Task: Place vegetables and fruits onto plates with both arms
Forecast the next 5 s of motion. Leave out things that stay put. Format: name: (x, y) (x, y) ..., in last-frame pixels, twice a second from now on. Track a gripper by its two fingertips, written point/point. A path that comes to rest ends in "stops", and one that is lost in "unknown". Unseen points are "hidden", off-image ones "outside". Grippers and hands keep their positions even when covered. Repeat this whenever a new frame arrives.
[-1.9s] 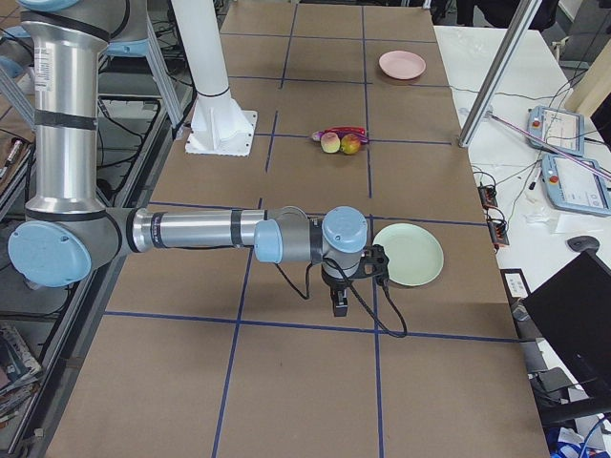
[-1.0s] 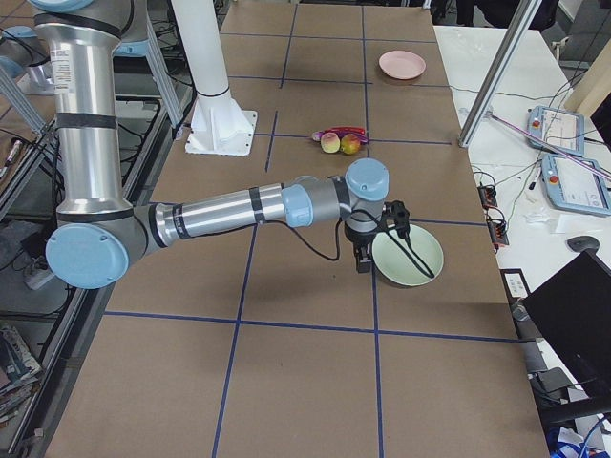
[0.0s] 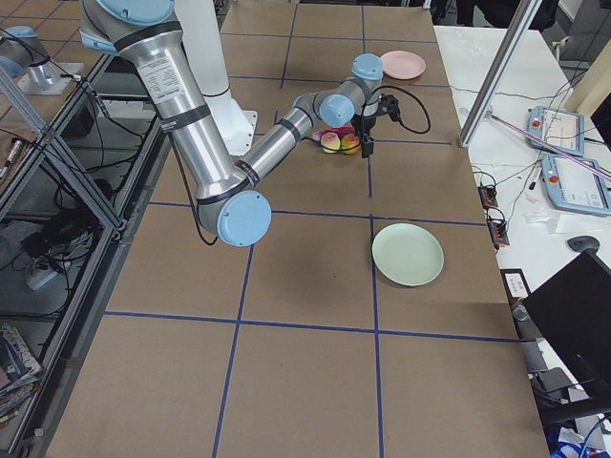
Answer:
yellow-pink peach: (330, 142) (330, 142) (330, 142) (332, 139) (334, 136) (337, 134) (361, 152) (375, 192) (389, 233) (395, 254) (392, 257)
robot's right gripper: (356, 136)/(364, 155) (347, 120)/(350, 136) (336, 127)/(340, 139) (329, 135)/(332, 146) (327, 137)/(331, 147) (333, 126)/(338, 135) (354, 146)/(364, 155) (383, 189)/(398, 201) (392, 234)/(409, 247) (385, 247)/(404, 264) (389, 238)/(405, 259)

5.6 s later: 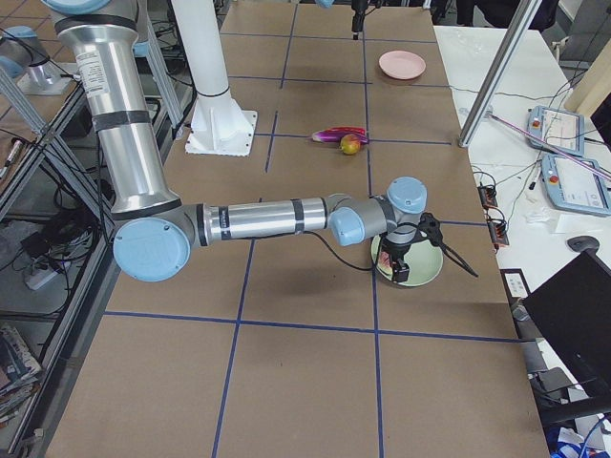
purple eggplant: (340, 136) (340, 136) (340, 136) (340, 136) (340, 136) (346, 124) (356, 103) (375, 77) (397, 58) (399, 56) (401, 55)
robot's left gripper: (357, 34)/(353, 42) (343, 74)/(342, 83) (343, 112)/(345, 123) (338, 127)/(340, 140) (332, 132)/(334, 144) (330, 136)/(330, 145) (338, 119)/(339, 124) (364, 76)/(366, 80) (389, 57)/(391, 61) (391, 55)/(392, 60) (389, 41)/(392, 52)
robot's right gripper: (385, 252)/(395, 279) (380, 254)/(388, 282) (380, 254)/(388, 282) (380, 254)/(388, 282) (381, 255)/(388, 283) (381, 255)/(388, 283) (381, 254)/(388, 282) (380, 253)/(387, 281) (377, 248)/(385, 275) (375, 238)/(385, 264) (372, 208)/(382, 232)

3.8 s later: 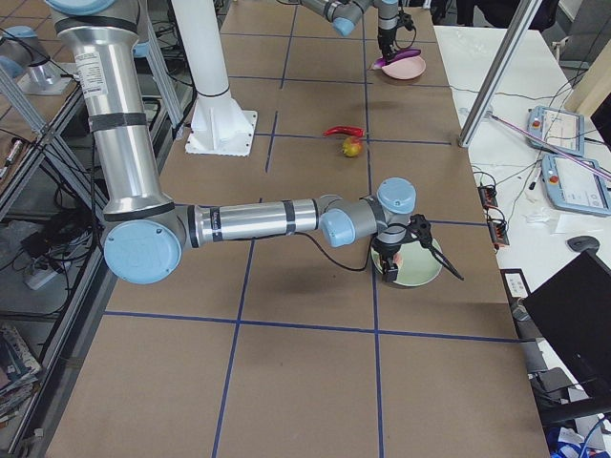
red-yellow pomegranate: (352, 147) hidden hidden hidden (352, 147) (352, 147) (352, 147) (352, 147) (353, 146) (362, 152) (394, 175)
robot's left gripper: (383, 61)/(386, 65) (391, 56)/(393, 60) (391, 48)/(393, 57) (384, 36)/(386, 46) (380, 33)/(381, 43) stops
robot's right gripper: (378, 250)/(386, 278) (376, 241)/(385, 267) (373, 224)/(383, 249) (367, 179)/(374, 202) (360, 150)/(364, 170) (363, 129)/(367, 145) (356, 127)/(364, 141) (351, 136)/(360, 148) (347, 141)/(356, 152) (358, 143)/(365, 153) (391, 163)/(401, 173)

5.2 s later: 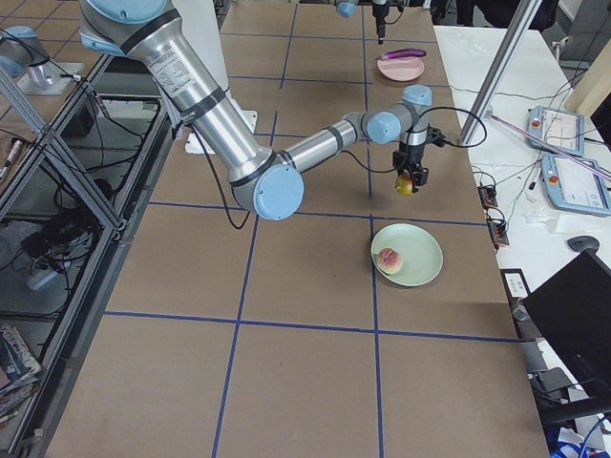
red-yellow pomegranate: (407, 184) (414, 207) (421, 229) (426, 245) stops
red chili pepper: hidden hidden hidden (345, 132) (345, 132) (345, 132) (345, 132) (345, 132) (348, 129) (368, 107) (400, 71)
robot's left gripper: (376, 35)/(378, 45) (376, 35)/(378, 45) (376, 36)/(378, 45) (371, 47)/(373, 56) (361, 77)/(363, 87) (348, 103)/(351, 112) (340, 121)/(343, 132) (338, 129)/(339, 136) (339, 131)/(340, 134) (361, 109)/(363, 112) (391, 73)/(394, 75)
robot's right gripper: (401, 183)/(415, 194) (405, 233)/(421, 245) (404, 237)/(425, 252) (416, 226)/(436, 245) (408, 226)/(424, 251) (384, 239)/(398, 266) (375, 246)/(388, 273) (371, 249)/(383, 277) stops

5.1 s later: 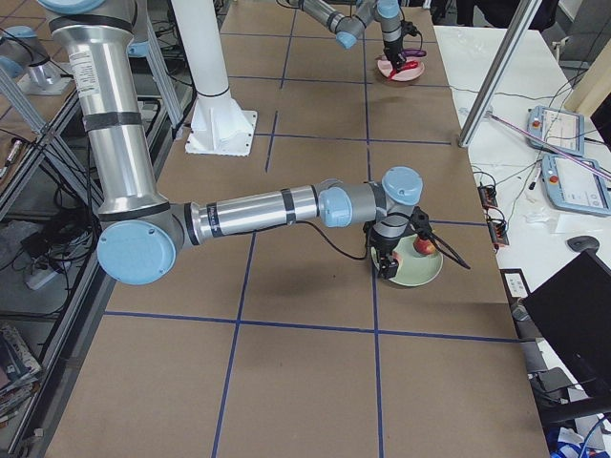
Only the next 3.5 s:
robot's left gripper: (393, 71)/(396, 73) (397, 61)/(399, 64) (391, 48)/(393, 58) (385, 19)/(383, 30) outside/(352, 7) outside stops
robot's right gripper: (369, 248)/(381, 275) (369, 248)/(382, 275) (367, 249)/(380, 277) (356, 261)/(367, 290) (341, 275)/(348, 306) (331, 284)/(335, 316) (326, 285)/(330, 317) (322, 284)/(325, 316)

